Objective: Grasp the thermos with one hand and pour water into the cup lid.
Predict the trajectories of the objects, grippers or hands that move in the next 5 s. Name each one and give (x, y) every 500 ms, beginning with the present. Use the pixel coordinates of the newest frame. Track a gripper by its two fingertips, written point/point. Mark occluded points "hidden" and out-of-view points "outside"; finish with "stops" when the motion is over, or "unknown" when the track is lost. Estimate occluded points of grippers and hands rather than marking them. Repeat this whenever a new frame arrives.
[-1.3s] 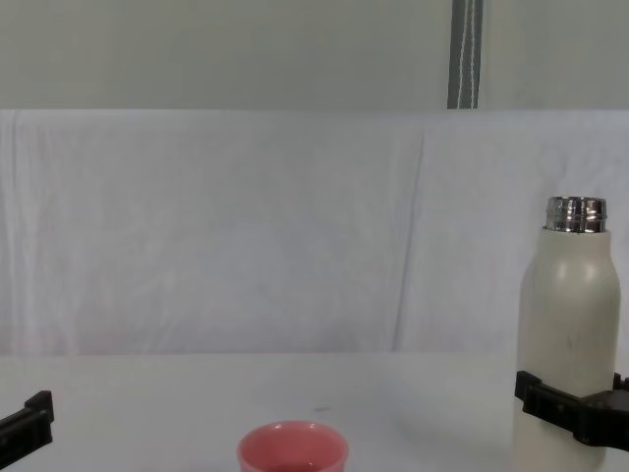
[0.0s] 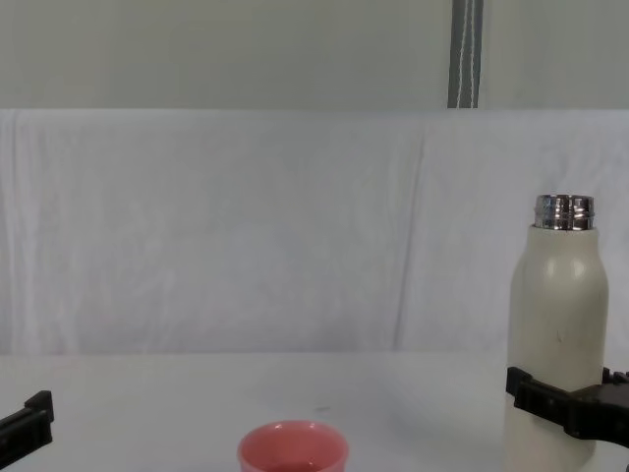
right gripper: (511, 381)/(603, 379) (511, 382)/(603, 380) (510, 381)/(605, 379) (510, 381)/(606, 379) (510, 381)/(606, 379) (511, 382)/(606, 380) (514, 387)/(606, 383) (518, 405)/(606, 399) (533, 434)/(611, 425) (559, 435)/(627, 427) (575, 415)/(627, 409)

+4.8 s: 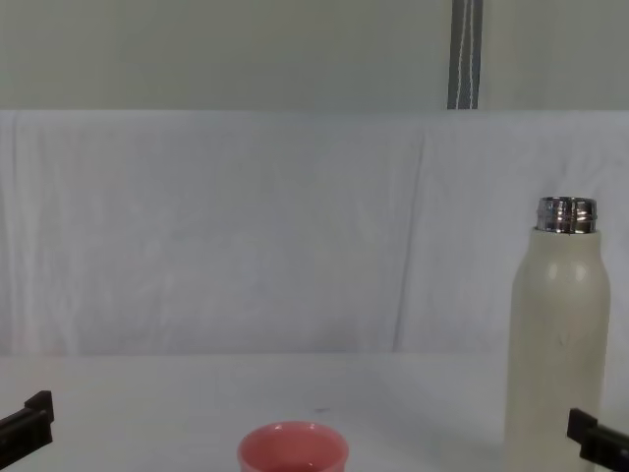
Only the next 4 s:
right gripper: (573, 423)/(627, 417) (577, 403)/(627, 398) (570, 406)/(627, 402) (557, 416)/(627, 413) (544, 427)/(627, 423) (552, 421)/(627, 417) (556, 416)/(627, 412) stops

